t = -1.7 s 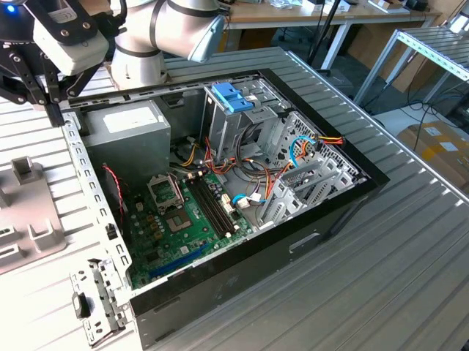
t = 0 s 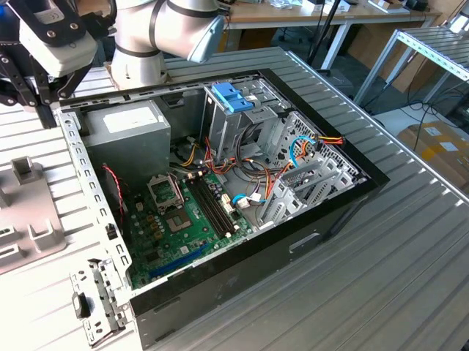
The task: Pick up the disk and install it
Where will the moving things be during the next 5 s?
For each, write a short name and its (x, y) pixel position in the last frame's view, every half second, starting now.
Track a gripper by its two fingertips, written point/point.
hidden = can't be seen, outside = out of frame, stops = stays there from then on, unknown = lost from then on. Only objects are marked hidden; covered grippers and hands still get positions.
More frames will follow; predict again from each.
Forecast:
gripper: (54, 127)/(53, 128) (50, 128)/(49, 128) (47, 129)/(47, 129) (44, 130)/(44, 130) (42, 130)/(42, 130) (40, 131)/(39, 131) (38, 131)/(38, 131) (37, 131)/(36, 131) (35, 132)/(35, 132) (34, 132)/(33, 132) (31, 133)/(31, 133)

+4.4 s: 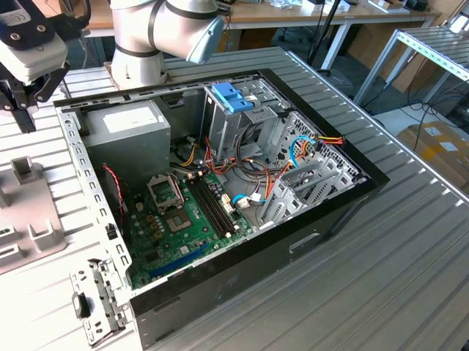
gripper: (34, 132)/(34, 132) (32, 133)/(31, 133) (29, 133)/(28, 133) (25, 134)/(24, 134) (23, 135)/(22, 135) (21, 135)/(21, 135) (20, 135)/(19, 136) (18, 136)/(17, 136) (16, 136)/(15, 136) (14, 137)/(13, 137) (12, 137)/(11, 137)

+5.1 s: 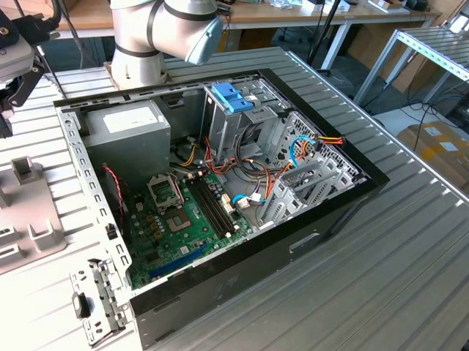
gripper: (11, 137)/(11, 138) (9, 138)/(8, 138) (7, 138)/(6, 138) (5, 139)/(4, 139) outside outside outside outside outside outside outside

